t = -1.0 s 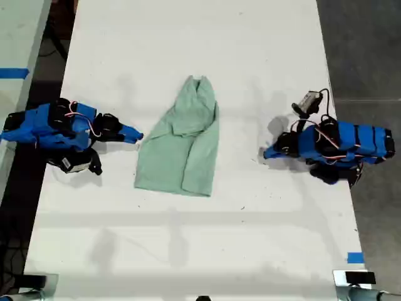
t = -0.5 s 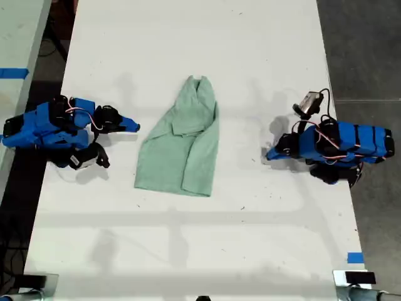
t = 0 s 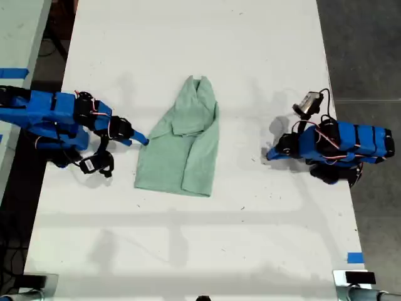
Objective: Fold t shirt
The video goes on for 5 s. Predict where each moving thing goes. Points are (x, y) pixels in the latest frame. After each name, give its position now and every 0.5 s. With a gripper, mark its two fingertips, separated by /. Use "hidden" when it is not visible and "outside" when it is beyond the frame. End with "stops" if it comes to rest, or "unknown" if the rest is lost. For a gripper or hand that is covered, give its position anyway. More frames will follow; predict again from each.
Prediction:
robot's left gripper: (139, 142)/(149, 142) (146, 156)/(150, 157) (164, 155)/(164, 155) (180, 157)/(180, 157) (186, 154)/(188, 155) (155, 123)/(155, 123) (144, 130)/(144, 130) stops

